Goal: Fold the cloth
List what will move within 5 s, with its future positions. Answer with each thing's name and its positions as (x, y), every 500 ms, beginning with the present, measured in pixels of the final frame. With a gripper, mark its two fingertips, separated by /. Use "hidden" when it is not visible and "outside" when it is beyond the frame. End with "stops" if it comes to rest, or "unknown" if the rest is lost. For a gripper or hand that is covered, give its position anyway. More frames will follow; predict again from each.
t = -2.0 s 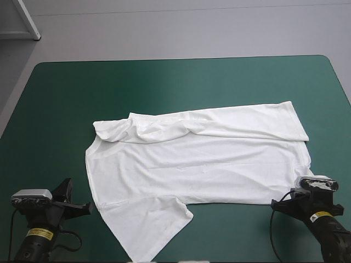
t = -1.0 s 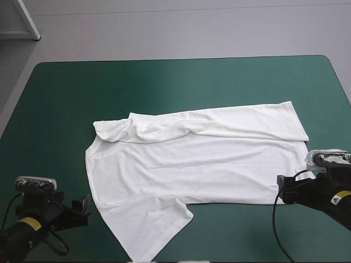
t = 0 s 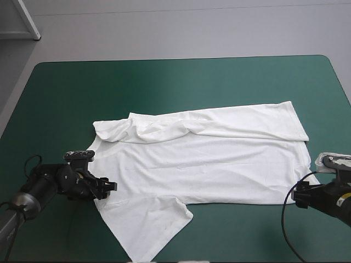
white T-shirt: (191, 167) (193, 167) (194, 166) (203, 152) (211, 138) (211, 133) (205, 134) (201, 137) (202, 142) stops
left gripper: (89, 185)/(106, 181) (104, 177)/(108, 177) (107, 175)/(110, 175) (85, 139)/(89, 140) (63, 104)/(67, 104) (64, 80)/(68, 81) (82, 65)/(85, 65) (108, 60)/(111, 61) (149, 75)/(152, 76) (139, 76)/(157, 72) (109, 80)/(126, 76)
right gripper: (298, 204)/(314, 190) (295, 191)/(300, 172) (290, 182)/(295, 167) (316, 141)/(318, 131) (341, 100)/(341, 96) (344, 74)/(345, 73) (331, 58)/(334, 57) (315, 56)/(318, 55) (291, 76)/(294, 75) (275, 82)/(282, 68) (284, 105)/(288, 85)

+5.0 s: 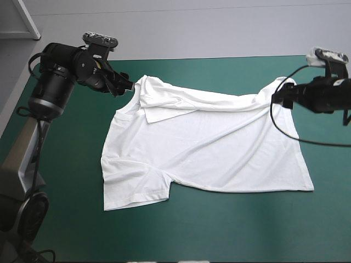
white T-shirt: (202, 142) (202, 142) (202, 142) (202, 142) (202, 142) (192, 144) (141, 152) (102, 152) stops
left gripper: (109, 80)/(126, 76) (95, 119)/(110, 112) (100, 137)/(114, 141) (103, 147)/(119, 148) (111, 147)/(115, 148) (94, 153)/(98, 153) (35, 141)/(38, 141) (0, 138)/(5, 137) (32, 128)/(45, 120) (111, 138)/(126, 129) (165, 210)/(179, 198)
right gripper: (284, 105)/(288, 85) (294, 151)/(300, 127) (293, 156)/(299, 131) (292, 157)/(299, 131) (293, 153)/(299, 128) (292, 152)/(298, 127) (291, 155)/(296, 130) (290, 153)/(295, 129) (287, 148)/(291, 124) (277, 136)/(280, 113) (279, 136)/(283, 114)

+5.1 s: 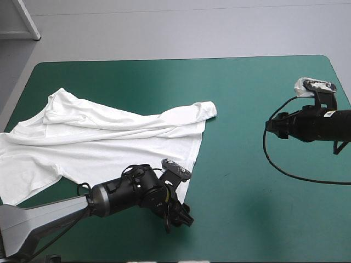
white T-shirt: (102, 152) (102, 152) (102, 152) (102, 152) (102, 152) (111, 143) (151, 104) (167, 58) (181, 94) (191, 114) (185, 57)
left gripper: (173, 221)/(187, 209) (171, 215)/(187, 209) (174, 207)/(177, 205) (174, 207)/(177, 205) (174, 207)/(177, 205) (165, 187)/(169, 186) (119, 95)/(123, 95) (0, 0)/(0, 0) (21, 0)/(24, 0) (47, 0)/(52, 0) (88, 0)/(92, 0)
right gripper: (279, 136)/(283, 115) (279, 131)/(283, 110) (238, 114)/(238, 96) (218, 115)/(220, 99) (206, 115)/(208, 104) (210, 96)/(212, 94) (239, 19)/(242, 17) (312, 0)/(316, 0) outside outside outside

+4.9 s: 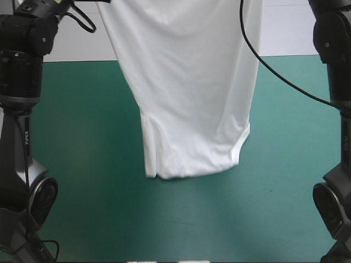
white T-shirt: (189, 71) (168, 7) (180, 68) (175, 96) (176, 123) (178, 149) (177, 155) (177, 159) (177, 162) (177, 164) (179, 160)
left gripper: (88, 0)/(92, 0) outside (97, 29)/(100, 29) (103, 86)/(106, 86) (98, 161)/(101, 160) (91, 209)/(94, 208) (90, 223)/(94, 222) (86, 227)/(96, 228) (82, 231)/(98, 234) (79, 229)/(94, 236) (112, 214)/(116, 213)
right gripper: outside outside (234, 29)/(238, 29) (236, 90)/(239, 89) (252, 171)/(255, 170) (260, 224)/(264, 223) (263, 228)/(266, 226) (263, 217)/(263, 207) (263, 206)/(261, 187) (261, 202)/(258, 179) (251, 240)/(266, 231)

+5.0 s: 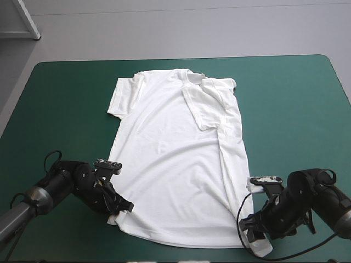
white T-shirt: (179, 161) (179, 160) (178, 125) (176, 58) (187, 78) (189, 121) (187, 146) (185, 147) stops
left gripper: (112, 214)/(116, 213) (113, 212)/(117, 212) (100, 129)/(103, 129) (47, 8)/(52, 10) (18, 2)/(23, 2) (62, 12)/(66, 12) (107, 31)/(113, 29) (112, 48)/(122, 43) (114, 69)/(129, 61) (105, 112)/(121, 105) (95, 156)/(112, 150)
right gripper: (251, 239)/(267, 230) (255, 248)/(259, 247) (257, 150)/(260, 148) (299, 12)/(304, 9) outside (242, 9)/(246, 8) (237, 20)/(240, 15) (227, 39)/(229, 27) (221, 63)/(221, 44) (234, 116)/(233, 96) (248, 169)/(244, 148)

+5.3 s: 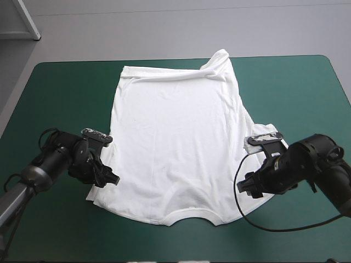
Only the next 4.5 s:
white T-shirt: (183, 147) (183, 147) (183, 147) (183, 147) (183, 147) (182, 126) (184, 109) (187, 102) (189, 106) (190, 131)
left gripper: (90, 178)/(108, 173) (100, 181)/(117, 174) (108, 178)/(111, 177) (108, 178)/(111, 177) (108, 178)/(111, 177) (103, 141)/(107, 141) (78, 89)/(82, 90) (43, 40)/(48, 40) (38, 11)/(43, 12) (120, 46)/(124, 46)
right gripper: (255, 196)/(250, 175) (265, 204)/(262, 182) (264, 198)/(263, 179) (252, 196)/(255, 179) (252, 191)/(255, 183) (256, 152)/(258, 150) (277, 97)/(280, 96) (310, 43)/(314, 43) (318, 3)/(323, 3) (266, 29)/(270, 28)

